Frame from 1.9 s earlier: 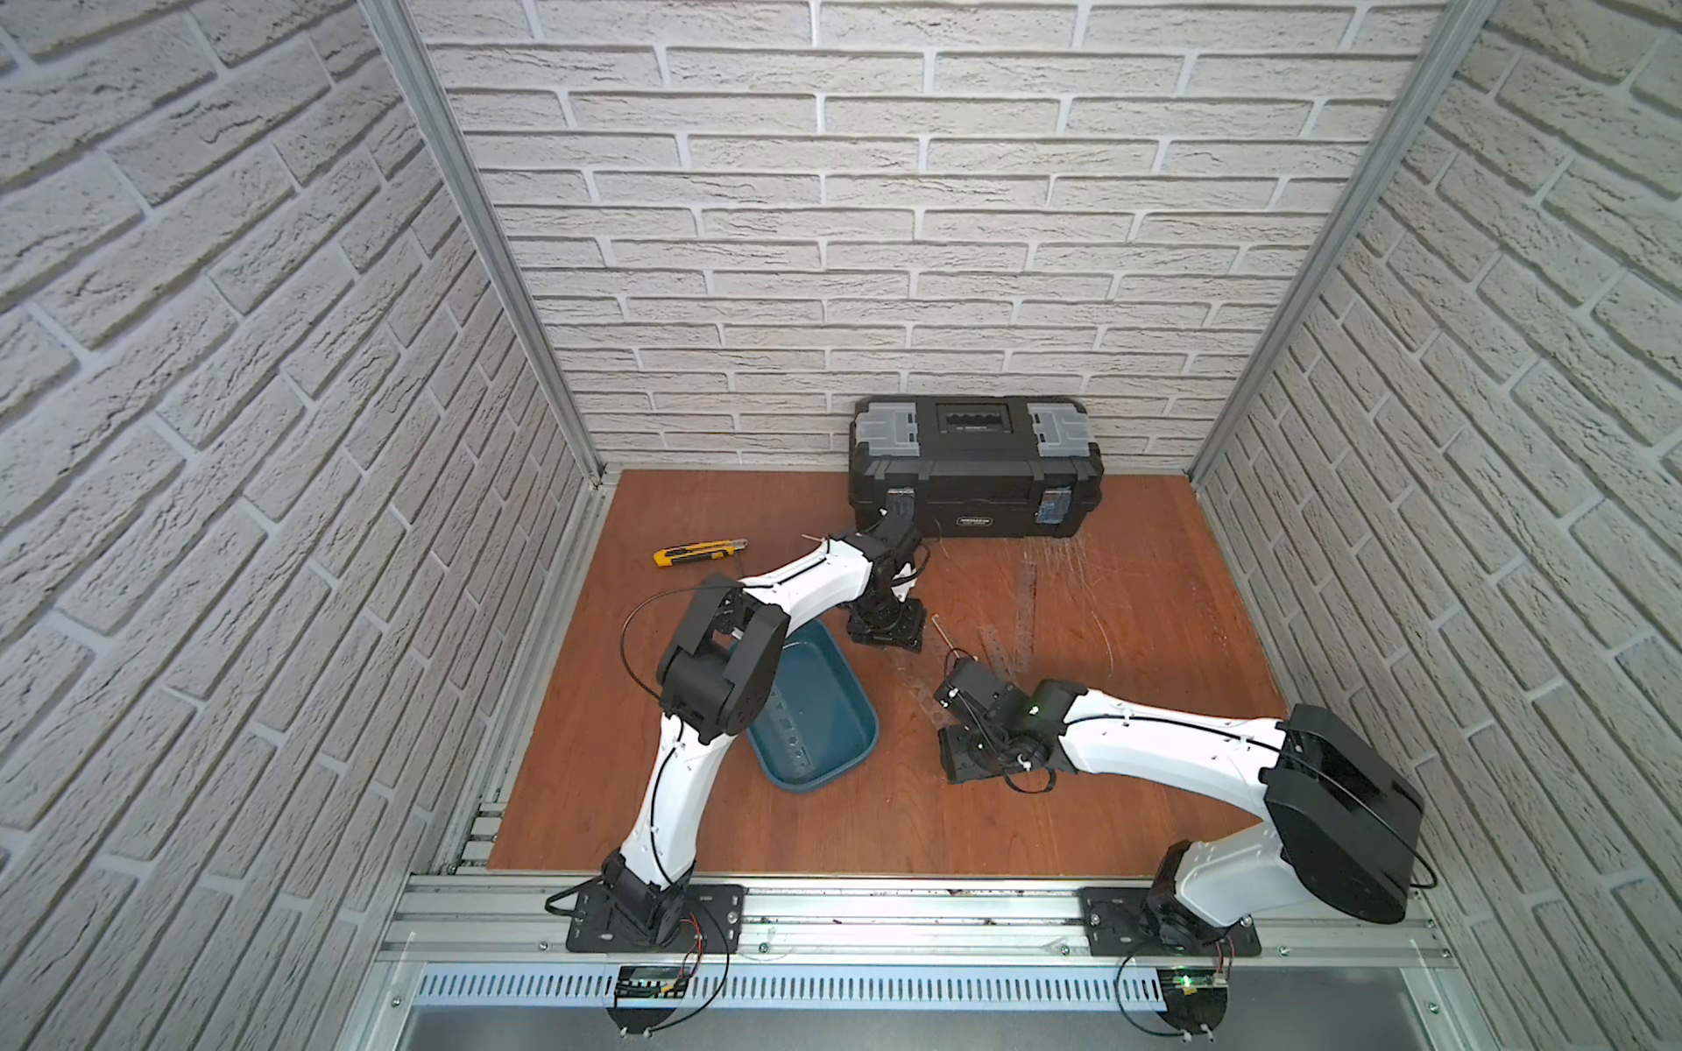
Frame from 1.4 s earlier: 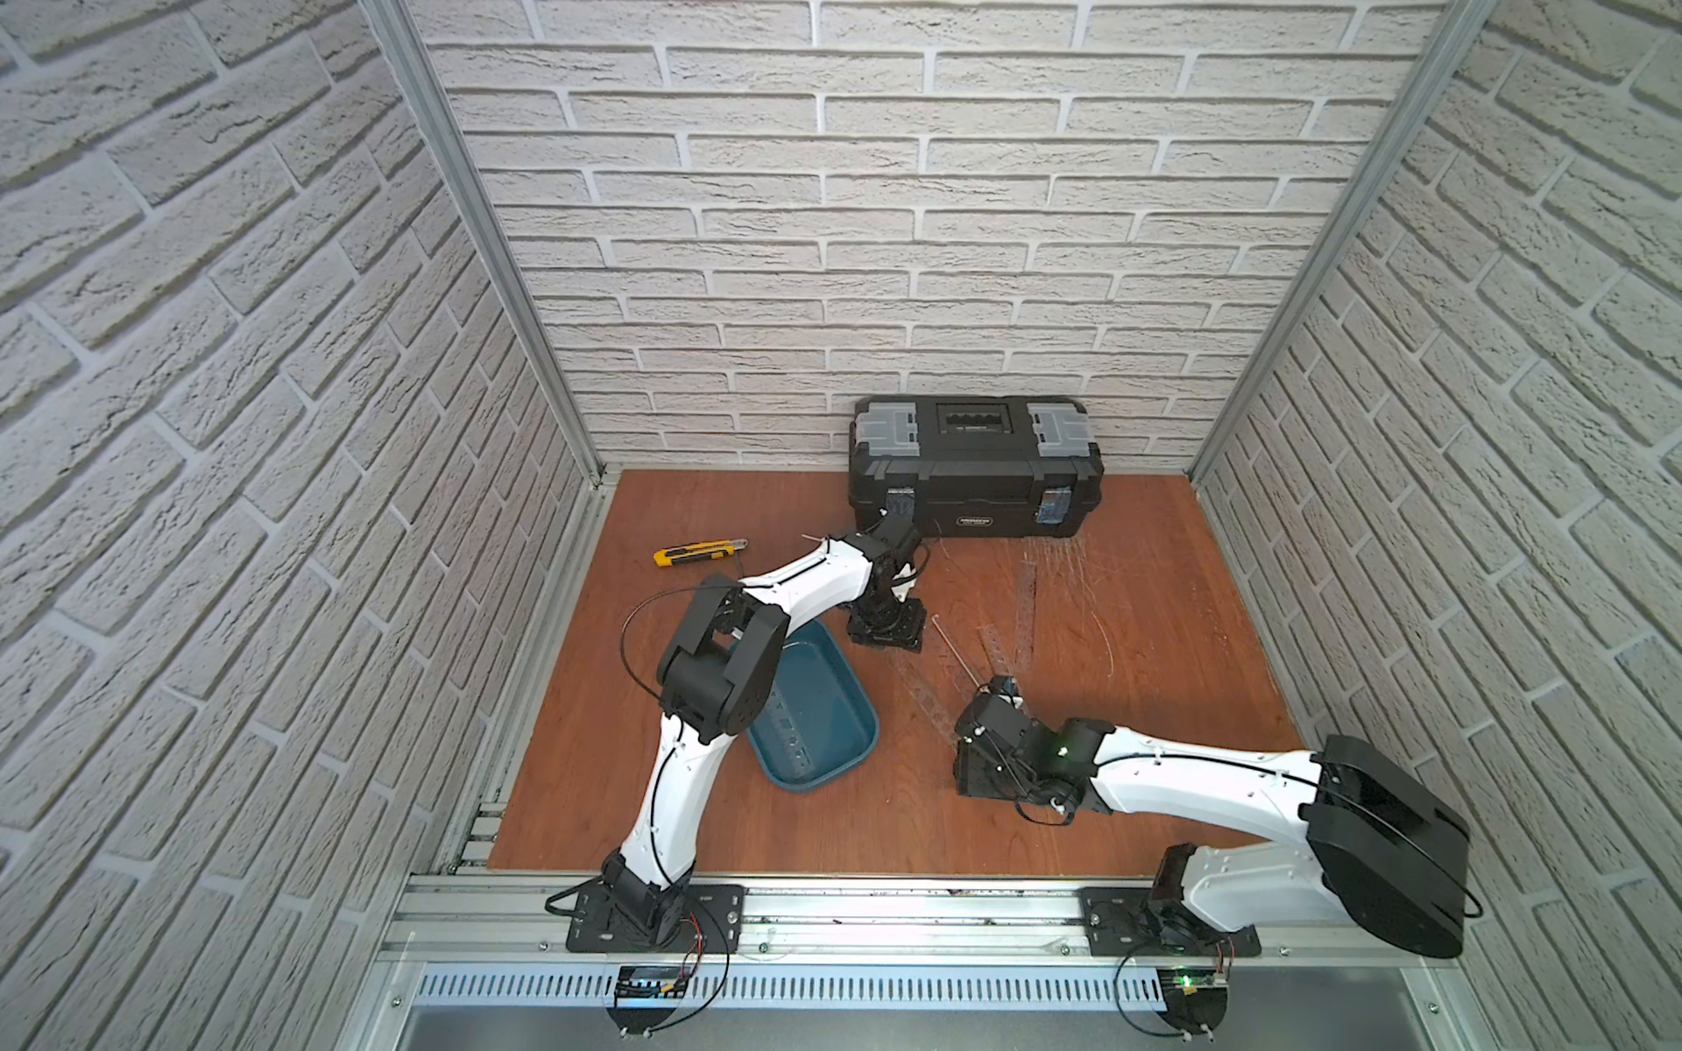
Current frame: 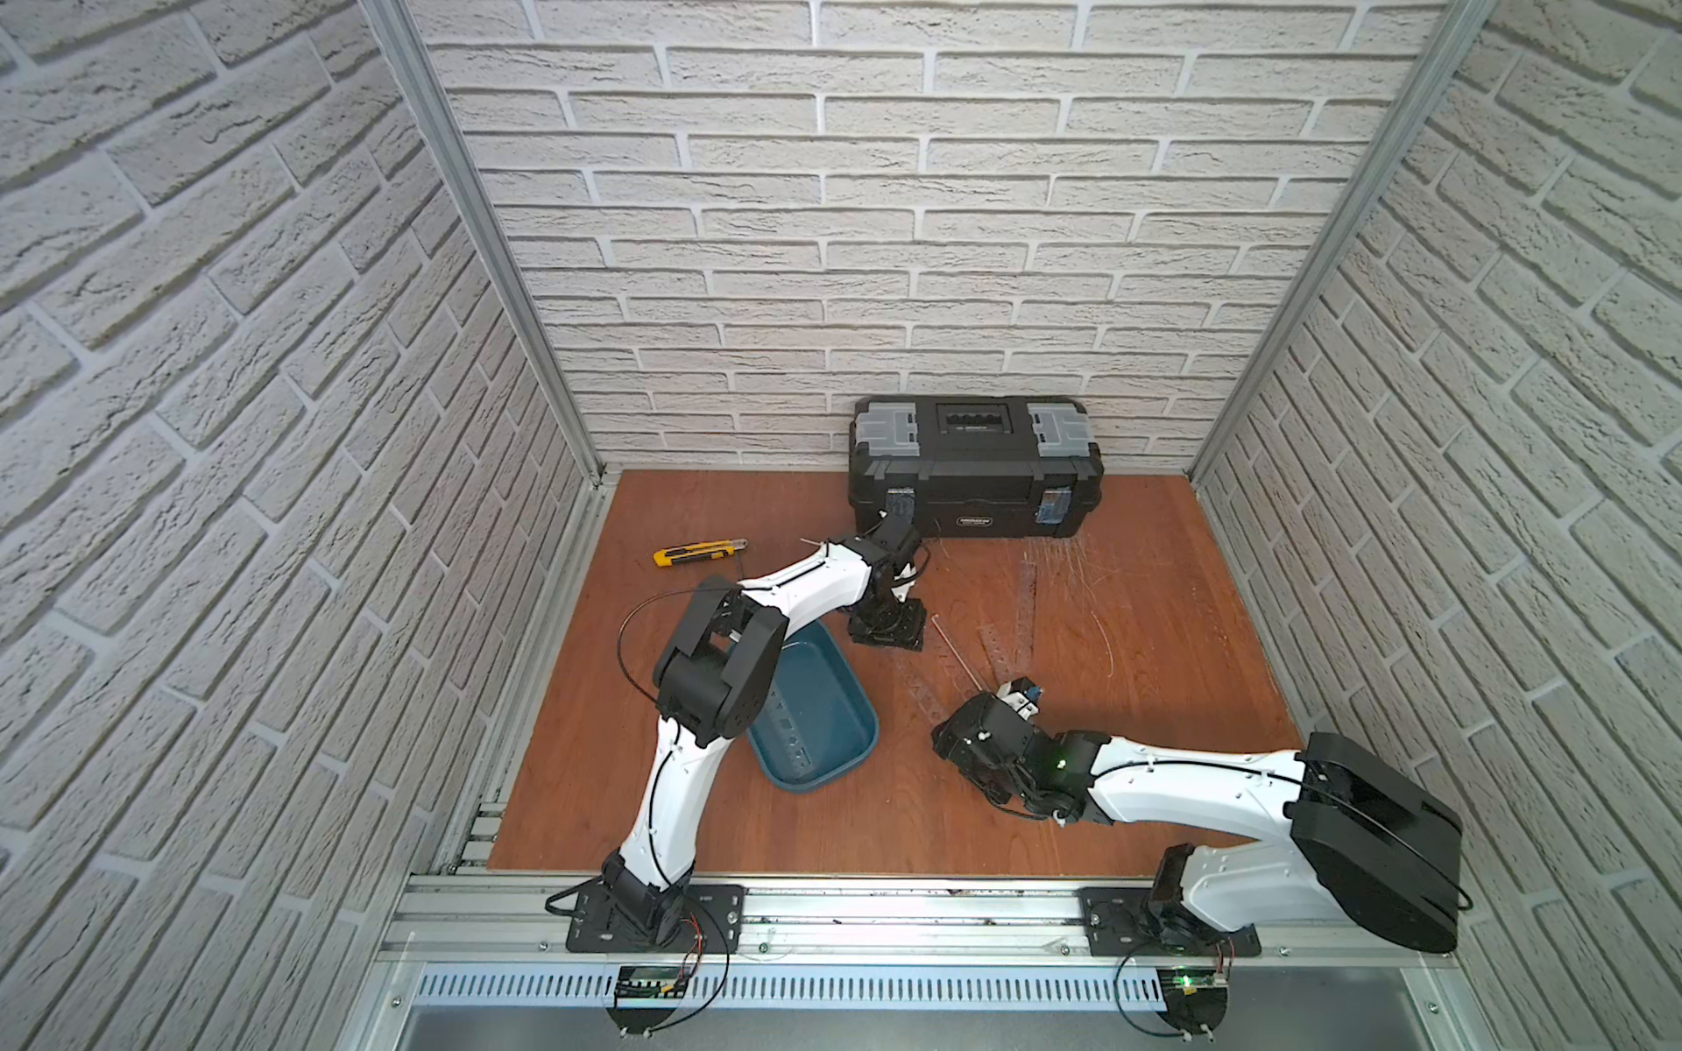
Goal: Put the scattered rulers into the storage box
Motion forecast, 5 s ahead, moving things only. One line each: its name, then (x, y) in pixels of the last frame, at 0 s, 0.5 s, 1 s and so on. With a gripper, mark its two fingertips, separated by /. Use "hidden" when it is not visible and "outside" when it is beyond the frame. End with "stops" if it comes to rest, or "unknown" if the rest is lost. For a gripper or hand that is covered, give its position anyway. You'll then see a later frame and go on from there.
robot's left gripper: (889, 648)/(923, 651) (894, 643)/(928, 648) (897, 640)/(930, 645) (928, 674)/(963, 678) (915, 677)/(950, 681) (915, 681)/(950, 686) (914, 708)/(945, 715) (905, 642)/(939, 645) (824, 559)/(864, 556) (782, 602)/(824, 597) (778, 607)/(821, 600)
robot's right gripper: (934, 735)/(966, 764) (930, 730)/(963, 759) (927, 728)/(960, 756) (923, 717)/(954, 745) (955, 733)/(982, 746) (961, 734)/(983, 741) (955, 729)/(976, 733) (955, 715)/(988, 713) (906, 739)/(937, 711) (903, 751)/(930, 720) (894, 739)/(917, 713)

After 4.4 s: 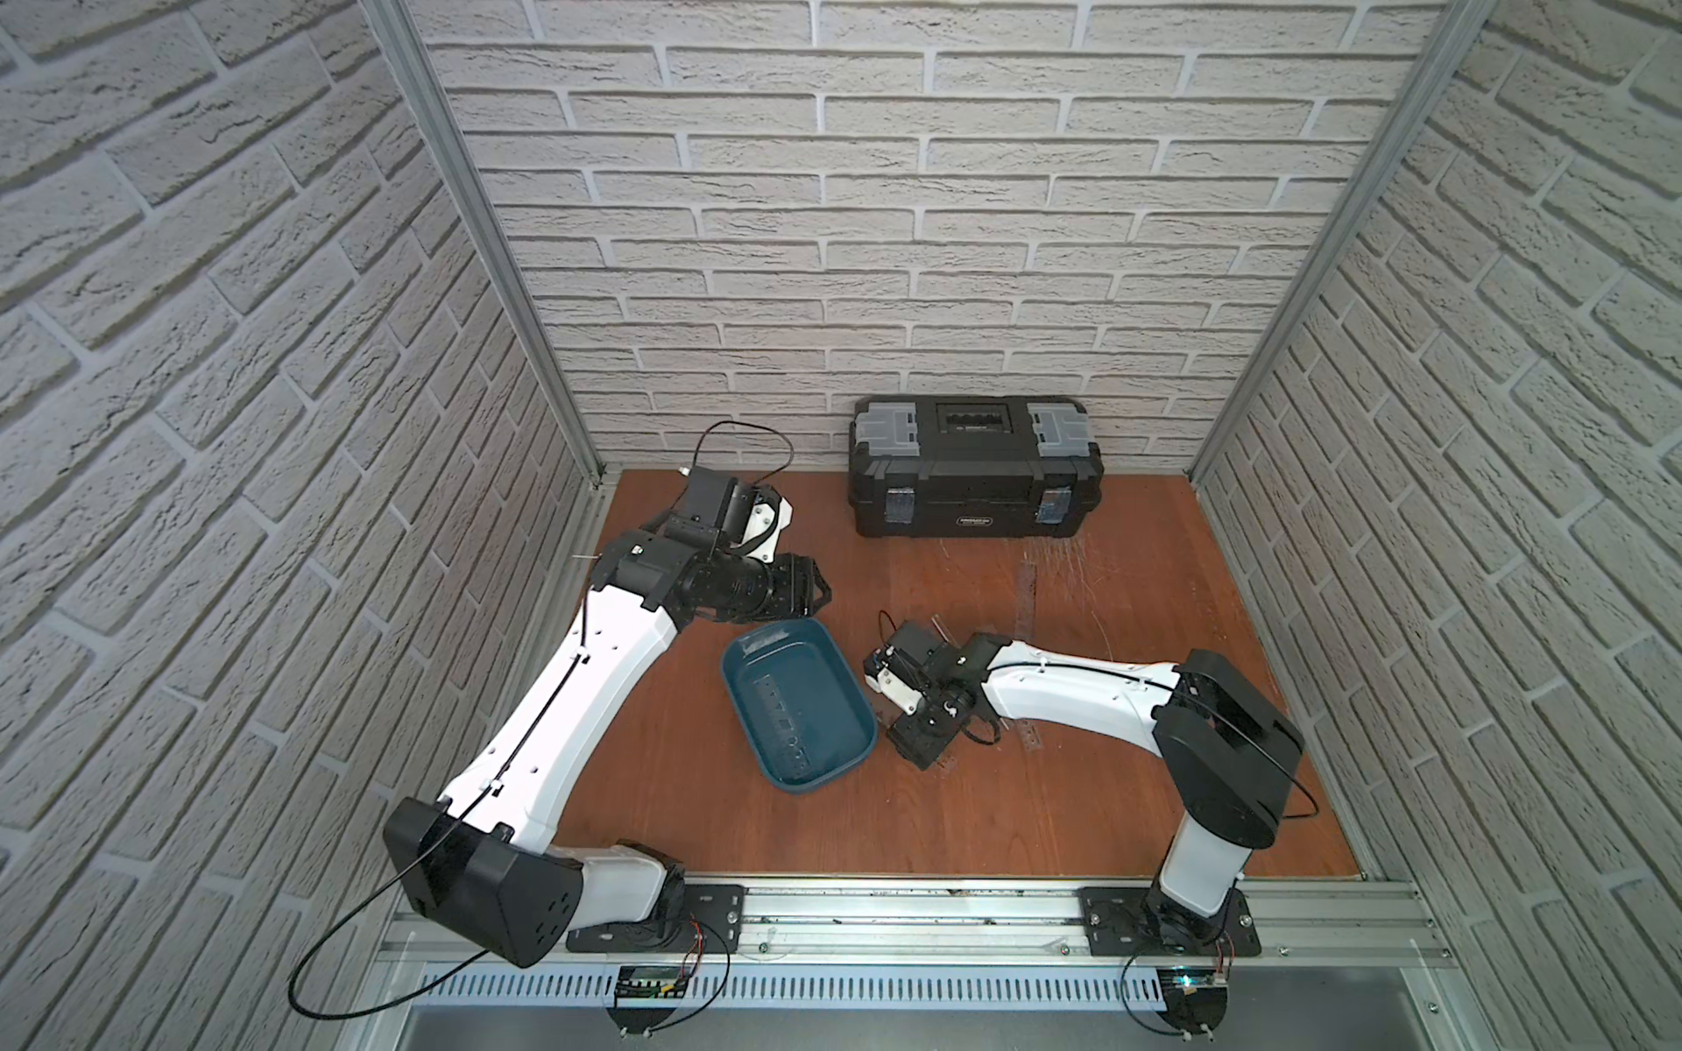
clear pinkish ruler: (912, 728) (917, 728) (917, 715) (924, 704) (939, 697) (955, 690) (964, 686) stops
robot's left gripper: (786, 601)/(829, 595) (778, 607)/(821, 600) (779, 607)/(821, 600) (780, 606)/(822, 599) (783, 614)/(825, 606) (804, 624)/(844, 618) stops
robot's right gripper: (903, 752)/(931, 720) (894, 740)/(918, 713) (896, 730)/(907, 717) (908, 698)/(914, 692) (916, 670)/(923, 664) (939, 674)/(960, 660) (940, 680)/(963, 666) (941, 670)/(960, 659) (942, 668)/(954, 661) (941, 671)/(960, 661) (947, 671)/(970, 661)

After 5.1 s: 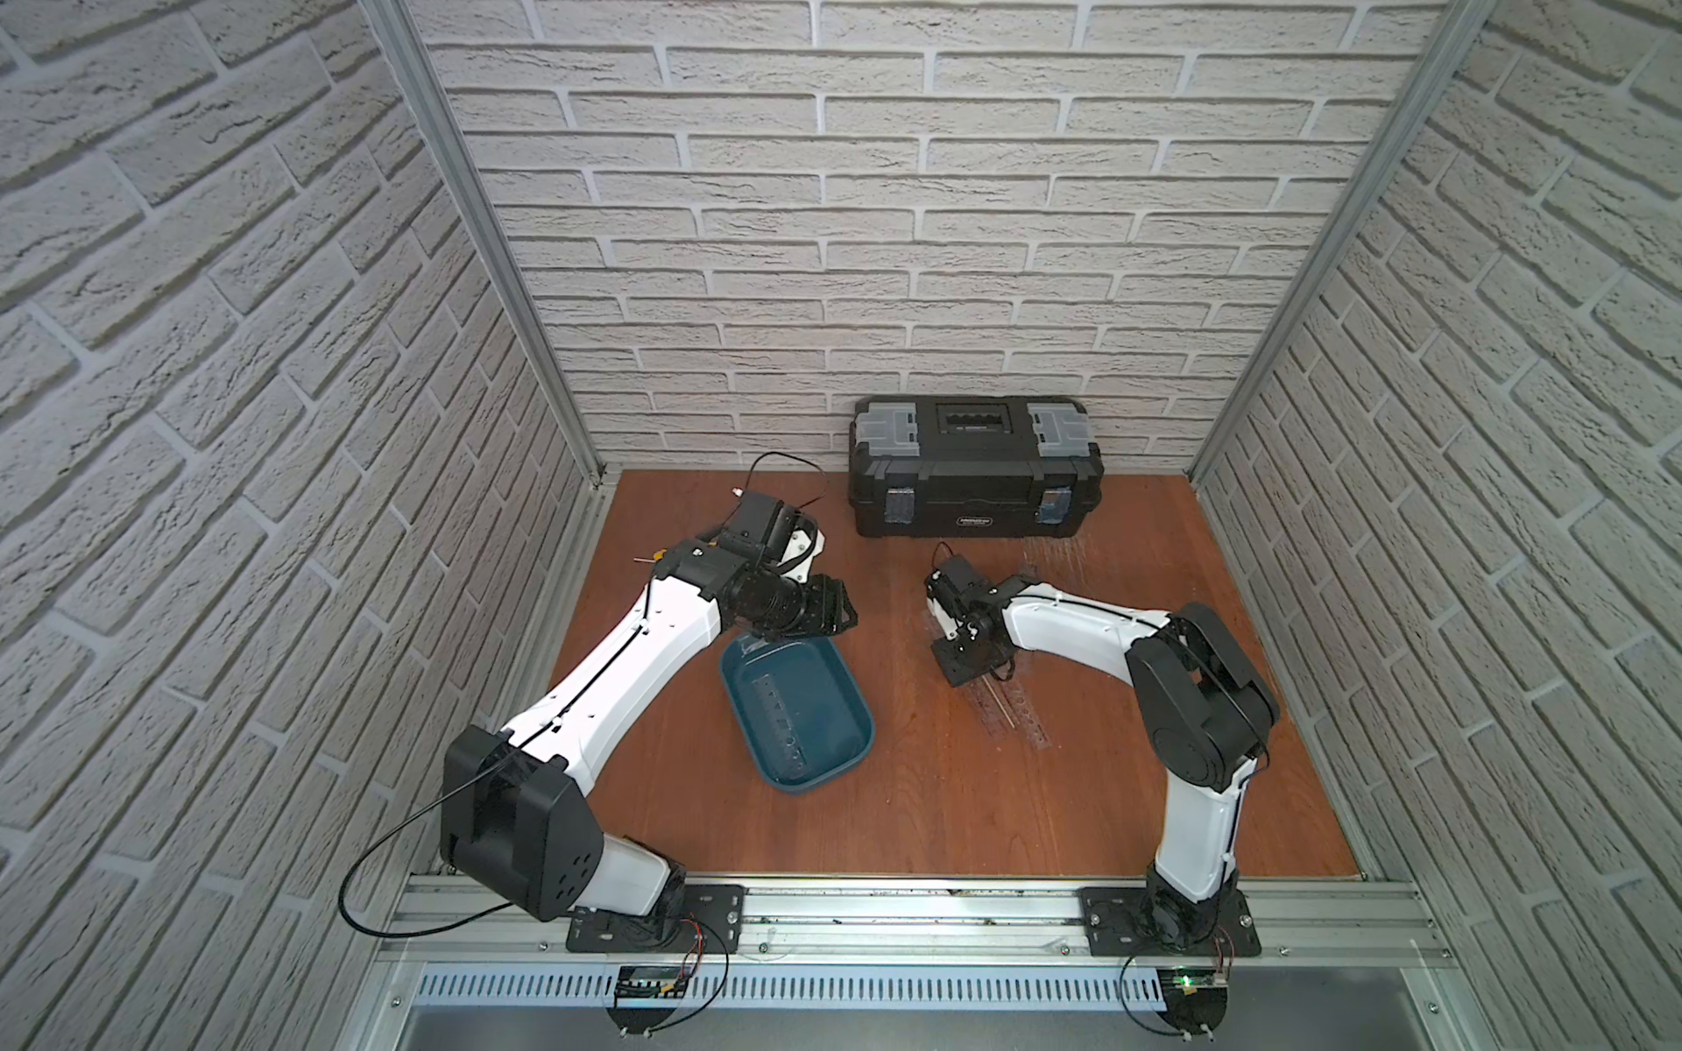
clear plastic ruler: (999, 683) (999, 683) (999, 683) (999, 683) (999, 683) (999, 683) (993, 673) (985, 657) (912, 602) (815, 666) (808, 695)
robot's left gripper: (817, 627)/(856, 622) (820, 627)/(858, 622) (820, 628)/(860, 623) (820, 628)/(860, 623) (821, 627)/(860, 623) (821, 627)/(860, 623) (820, 627)/(860, 622) (818, 626)/(857, 621) (749, 597)/(788, 585) (719, 620)/(759, 604) (725, 629)/(763, 612)
robot's right gripper: (949, 673)/(973, 662) (955, 680)/(983, 668) (957, 680)/(986, 668) (949, 684)/(970, 675) (944, 685)/(960, 679) (954, 694)/(961, 690) (971, 674)/(971, 674) (976, 665)/(977, 665) (925, 625)/(926, 625) (822, 686)/(823, 686) (800, 693)/(824, 683)

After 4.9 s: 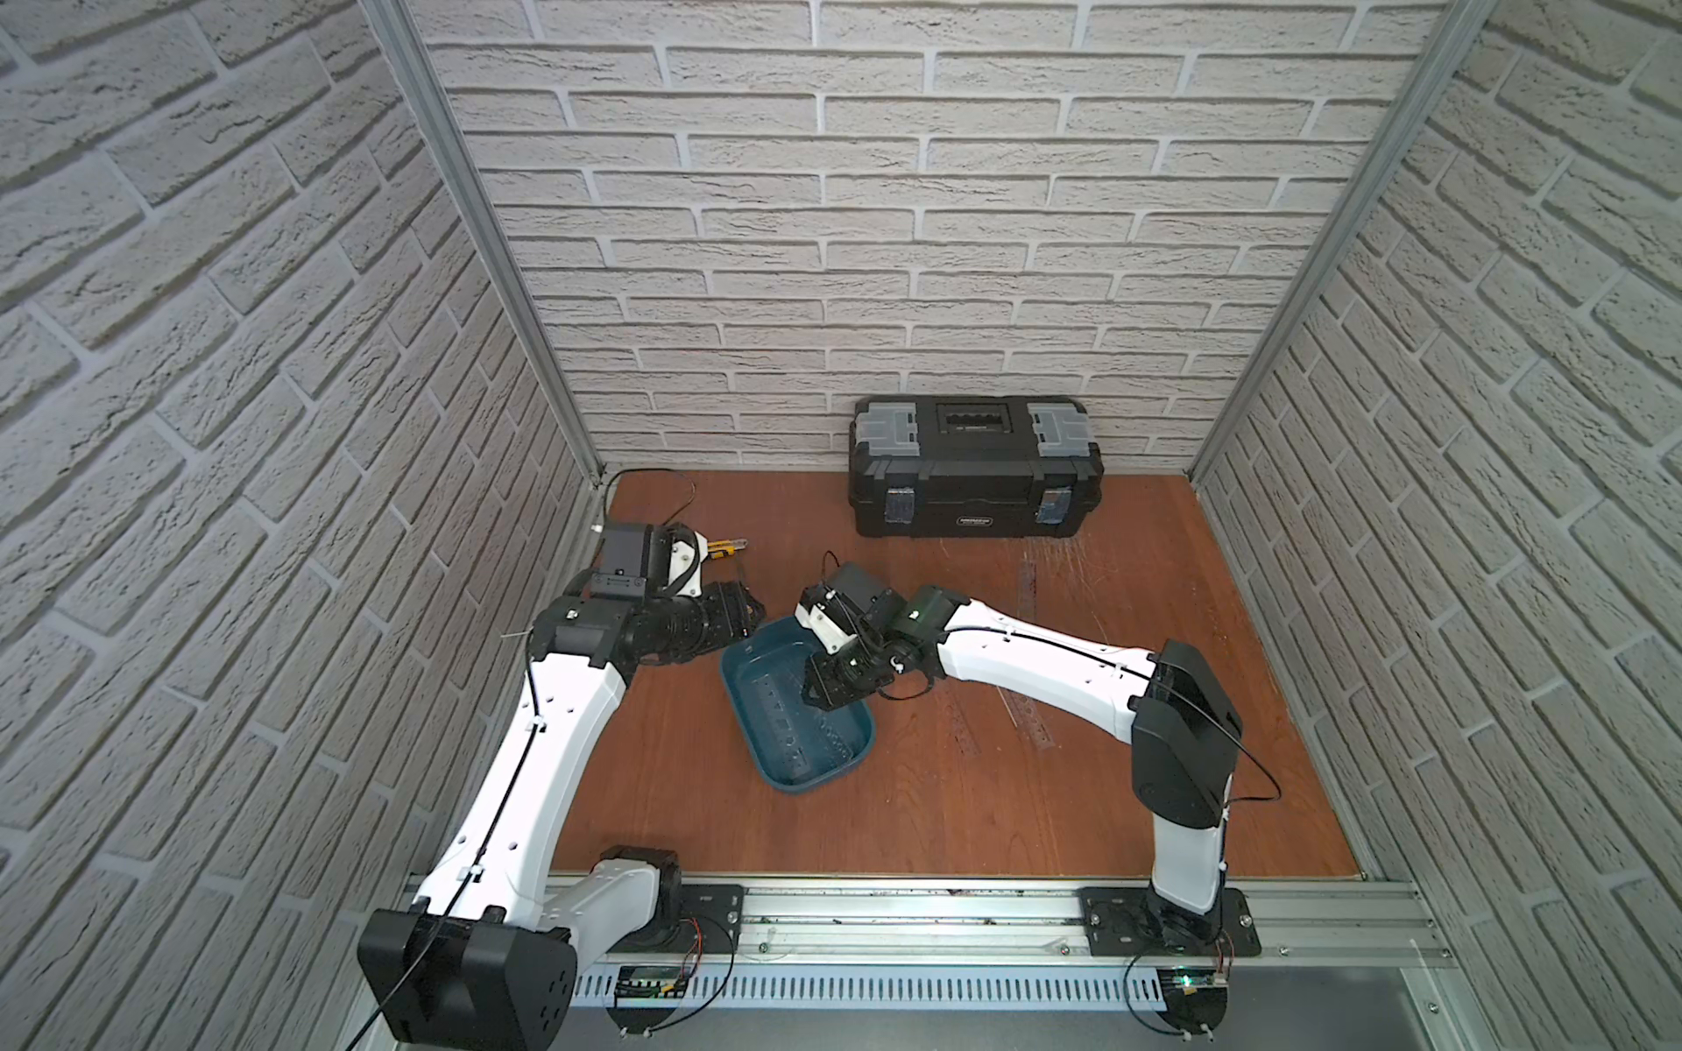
thin pale ruler: (993, 675) (993, 675) (993, 675) (993, 674) (993, 670) (993, 670) (991, 666) (970, 654) (943, 641) (904, 637) (815, 667)
robot's left gripper: (724, 629)/(763, 613) (733, 629)/(772, 614) (807, 625)/(847, 619) (862, 603)/(898, 602) (868, 604)/(903, 603) (867, 611)/(902, 609) (867, 611)/(902, 609) (858, 609)/(893, 607) (835, 613)/(871, 610) (788, 609)/(825, 602) (724, 625)/(763, 612)
robot's right gripper: (804, 698)/(823, 691) (848, 653)/(872, 644) (946, 654)/(970, 647) (980, 686)/(1003, 680) (987, 666)/(1003, 662) (985, 670)/(1001, 666) (987, 671)/(994, 669) (982, 672)/(991, 669) (977, 669)/(983, 668) (903, 639)/(909, 637) (817, 679)/(823, 676)

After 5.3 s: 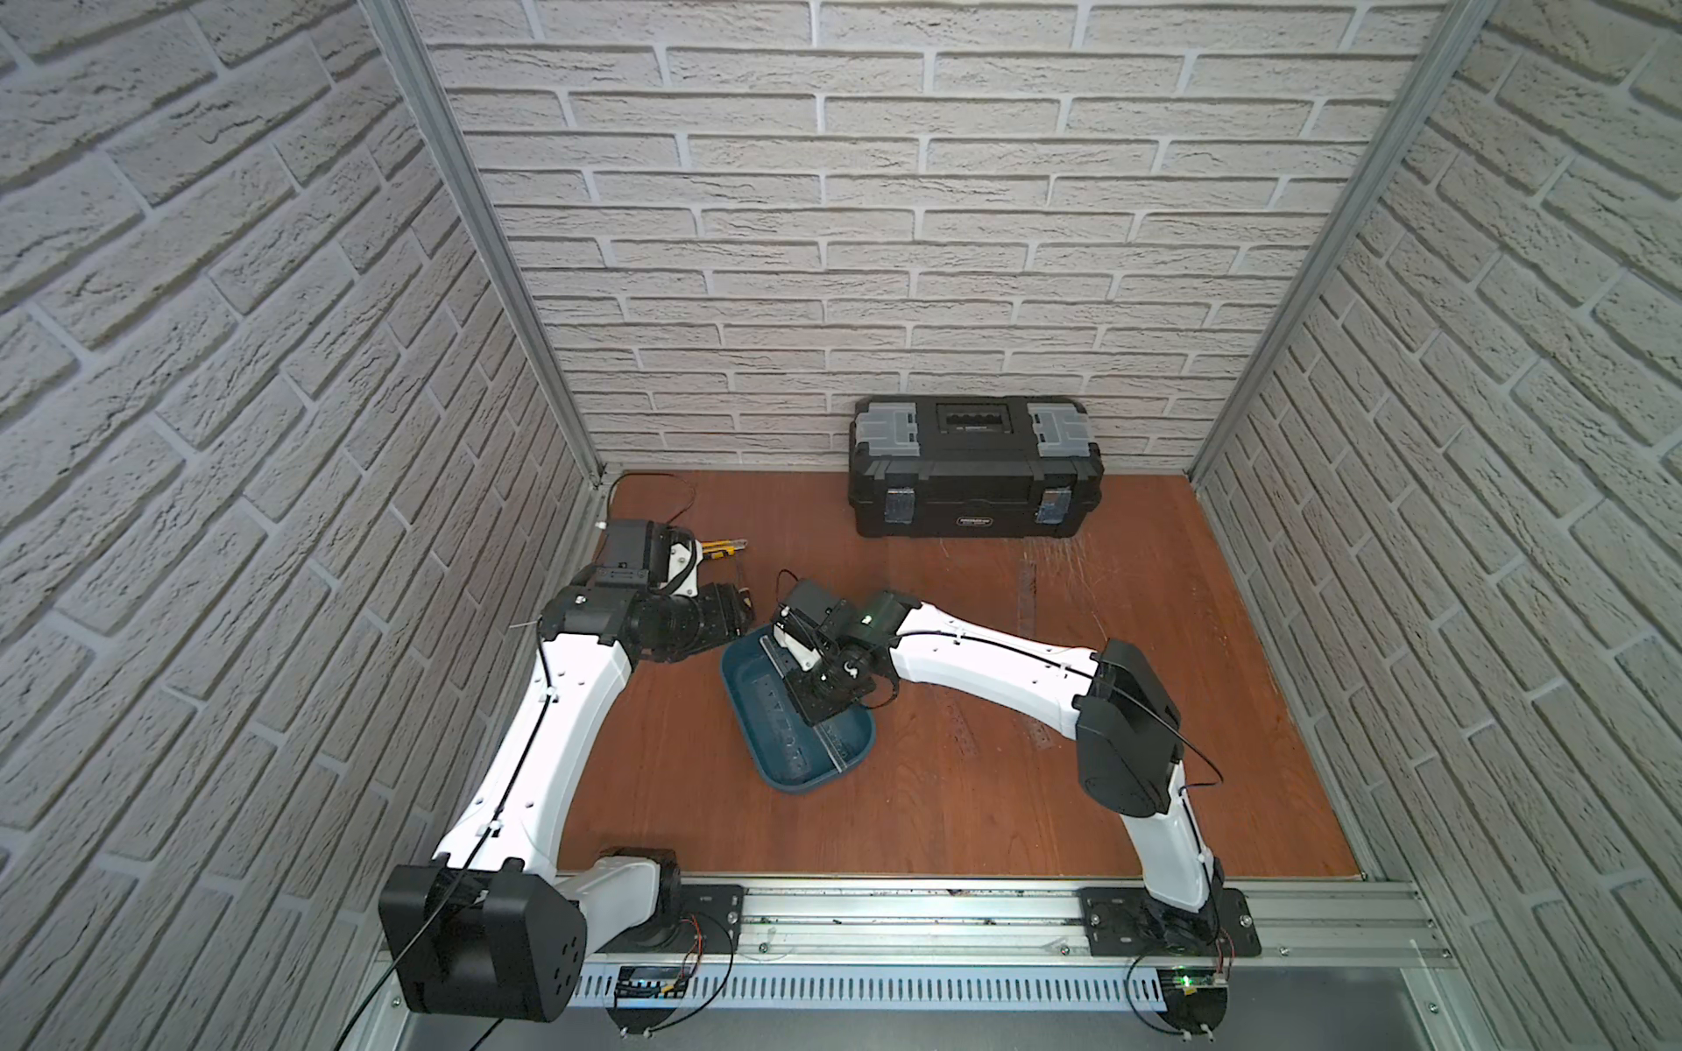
robot's left gripper: (714, 633)/(752, 617) (720, 629)/(759, 614) (790, 597)/(829, 591) (829, 613)/(866, 610) (741, 590)/(778, 577) (712, 625)/(750, 608) (716, 626)/(753, 609) (718, 627)/(756, 610) (809, 582)/(847, 576) (891, 614)/(925, 618) (903, 627)/(936, 632)
robot's right gripper: (805, 708)/(811, 705) (804, 703)/(828, 691) (897, 663)/(919, 656) (915, 708)/(925, 704) (836, 718)/(852, 708) (809, 743)/(828, 729) (816, 742)/(821, 738) (798, 733)/(819, 718) (879, 698)/(915, 682) (959, 746)/(1002, 760) (942, 738)/(978, 769)

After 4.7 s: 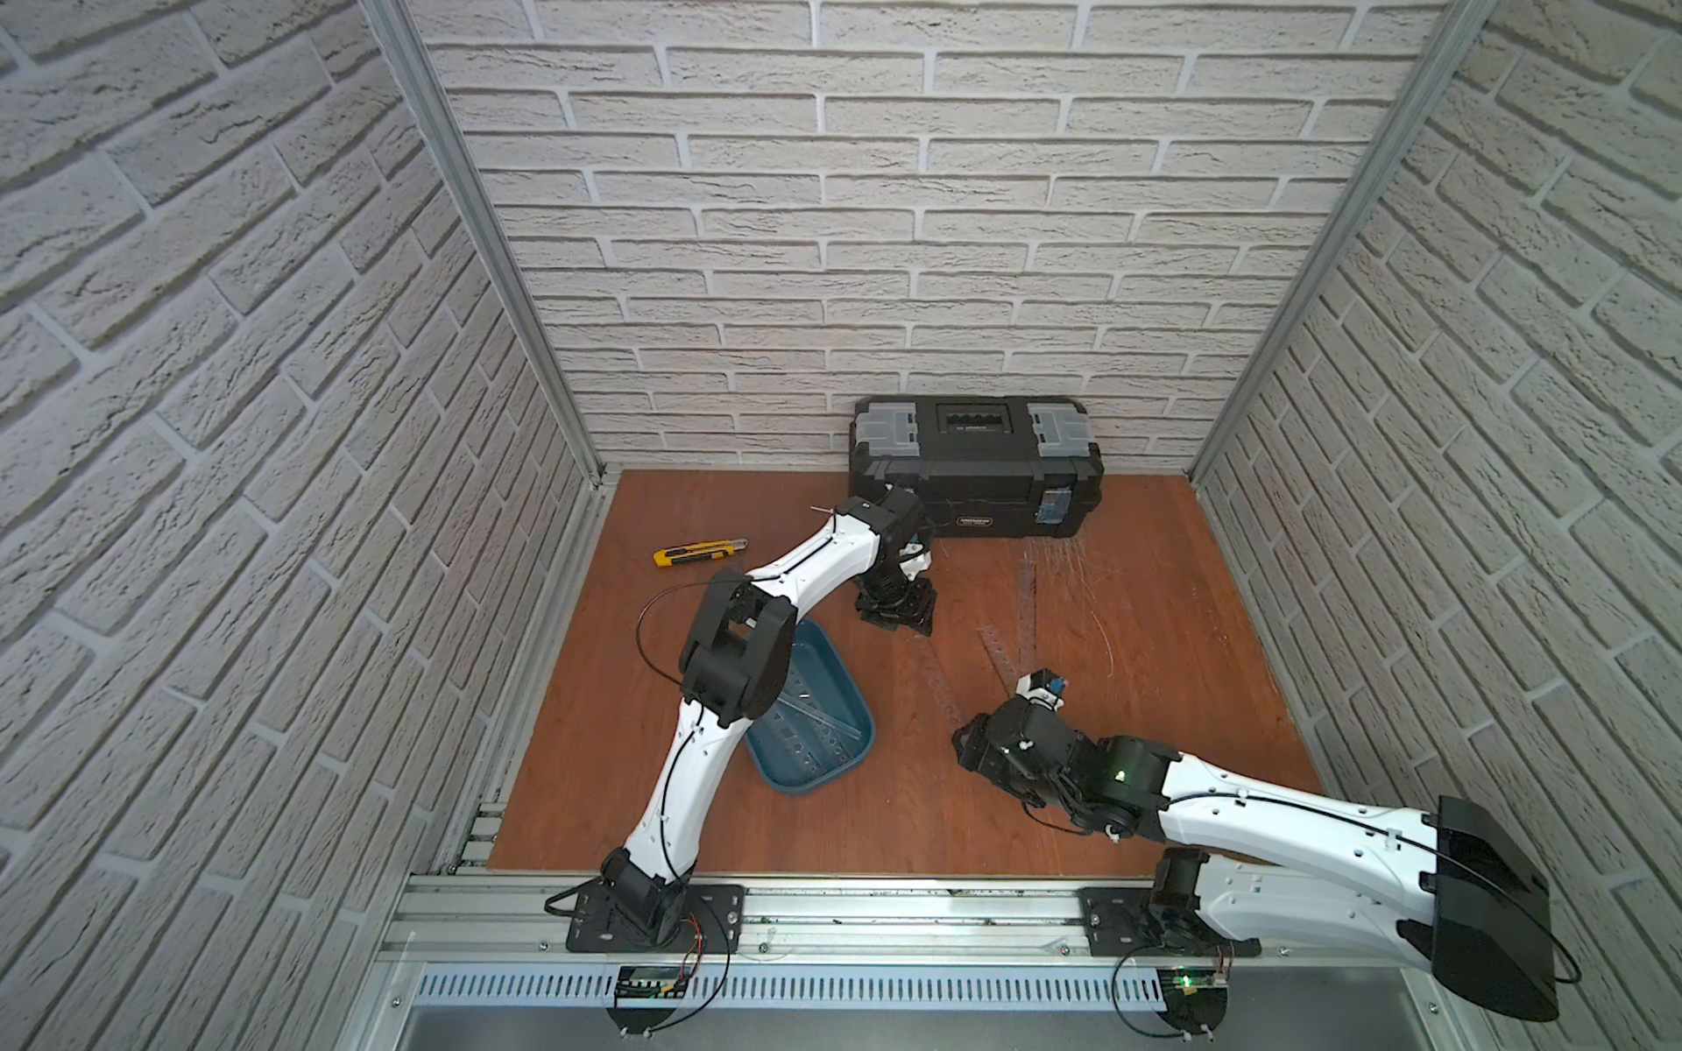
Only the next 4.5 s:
clear pinkish ruler: (946, 694) (946, 694) (946, 694) (945, 694) (942, 694) (938, 694) (937, 692) (926, 693) (909, 700) (901, 702)
robot's left gripper: (898, 628)/(931, 633) (909, 625)/(941, 630) (924, 628)/(955, 632) (927, 629)/(957, 634) (901, 646)/(932, 650) (894, 647)/(926, 652) (895, 648)/(928, 652) (915, 670)/(948, 670) (910, 678)/(945, 678) (889, 641)/(924, 641)
robot's right gripper: (955, 738)/(994, 761) (940, 736)/(976, 770) (943, 727)/(976, 766) (939, 713)/(972, 751) (950, 722)/(999, 739) (948, 732)/(995, 735) (951, 736)/(995, 736) (924, 712)/(966, 713) (922, 704)/(961, 705) (912, 699)/(945, 695)

